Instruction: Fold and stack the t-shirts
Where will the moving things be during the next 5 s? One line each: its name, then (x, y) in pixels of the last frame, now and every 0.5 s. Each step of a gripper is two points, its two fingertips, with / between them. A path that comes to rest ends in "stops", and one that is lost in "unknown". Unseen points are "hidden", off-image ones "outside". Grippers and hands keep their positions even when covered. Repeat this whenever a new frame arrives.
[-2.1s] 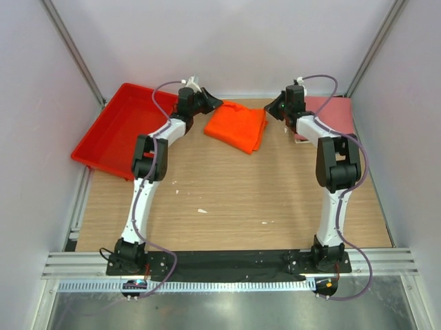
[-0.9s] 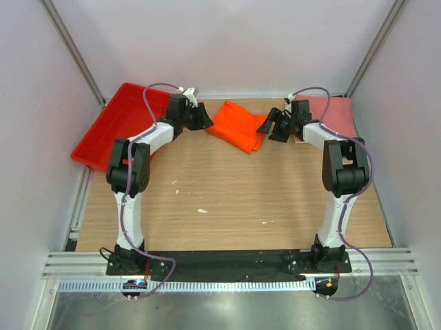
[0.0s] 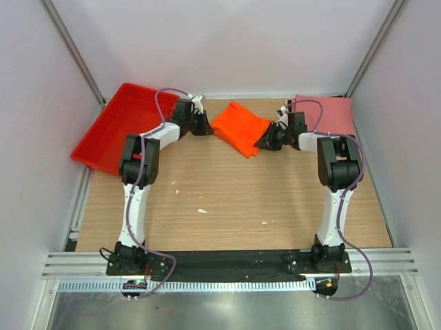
orange folded t-shirt: (240, 129) (233, 144) (226, 152) (226, 152) (226, 152) (229, 157) stops
robot's left gripper: (213, 132)/(213, 132) (208, 160)/(208, 160) (197, 183)/(205, 182) (188, 134)/(197, 134) (195, 143)/(200, 144) (202, 146)/(204, 146) (200, 138)/(204, 139) (202, 142)/(202, 142) (197, 137)/(200, 138) (198, 129)/(201, 129) (202, 146)/(205, 146)
robot's right gripper: (255, 146)/(257, 147) (261, 161)/(269, 165) (267, 162)/(278, 166) (256, 140)/(267, 142) (250, 152)/(258, 153) (256, 167)/(259, 167) (252, 141)/(261, 141) (252, 137)/(253, 138) (254, 138)/(255, 138) (258, 141)/(269, 143) (254, 165)/(262, 166)

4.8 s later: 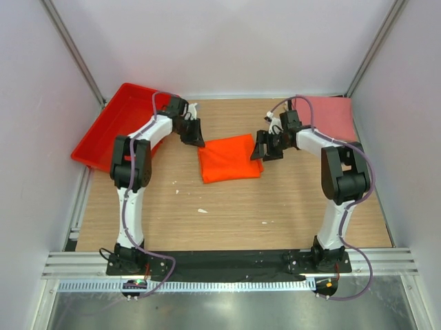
orange folded t-shirt: (230, 159) (227, 158) (225, 158) (225, 158) (224, 159) (223, 163) (223, 166) (223, 166) (223, 166) (224, 168) (252, 152)
robot's left gripper: (202, 146)/(205, 145) (202, 146)/(205, 145) (192, 142)/(198, 142) (196, 179)/(202, 178) (199, 179)/(200, 179) (192, 180)/(192, 180) (183, 176)/(188, 176) (186, 163)/(191, 163) (191, 168)/(195, 168) stops
robot's right gripper: (252, 159)/(263, 160) (258, 170)/(258, 170) (254, 170)/(263, 171) (249, 167)/(257, 167) (252, 170)/(257, 170) (252, 180)/(252, 180) (247, 180)/(259, 181) (245, 154)/(258, 154) (243, 156)/(251, 156) (251, 159)/(251, 159) (272, 131)/(272, 131)

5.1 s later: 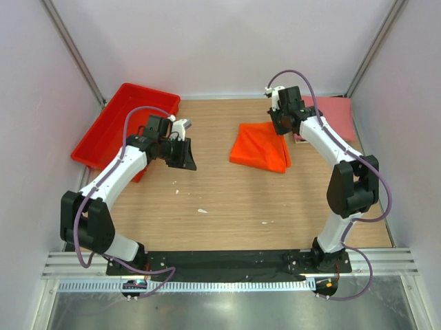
orange folded t-shirt: (260, 146) (288, 127) (300, 123) (306, 119) (312, 117) (319, 114) (323, 117) stops
robot's left gripper: (192, 168)/(196, 168) (193, 168)/(196, 168) (193, 168)/(197, 168) (194, 168)/(198, 168) (194, 168)/(198, 168) (194, 168)/(198, 169) (194, 169)/(198, 170) (194, 170)/(198, 170) (194, 170)/(198, 171) (198, 162)/(202, 162) (186, 142)/(201, 147)
robot's right gripper: (278, 130)/(278, 130) (300, 108)/(300, 108) (319, 103)/(319, 103) (319, 101)/(319, 101) (329, 97)/(329, 97) (337, 92)/(337, 92) (345, 97)/(345, 97) (345, 95)/(345, 95) (339, 93)/(355, 93) (325, 102)/(332, 104) (283, 141)/(305, 146)

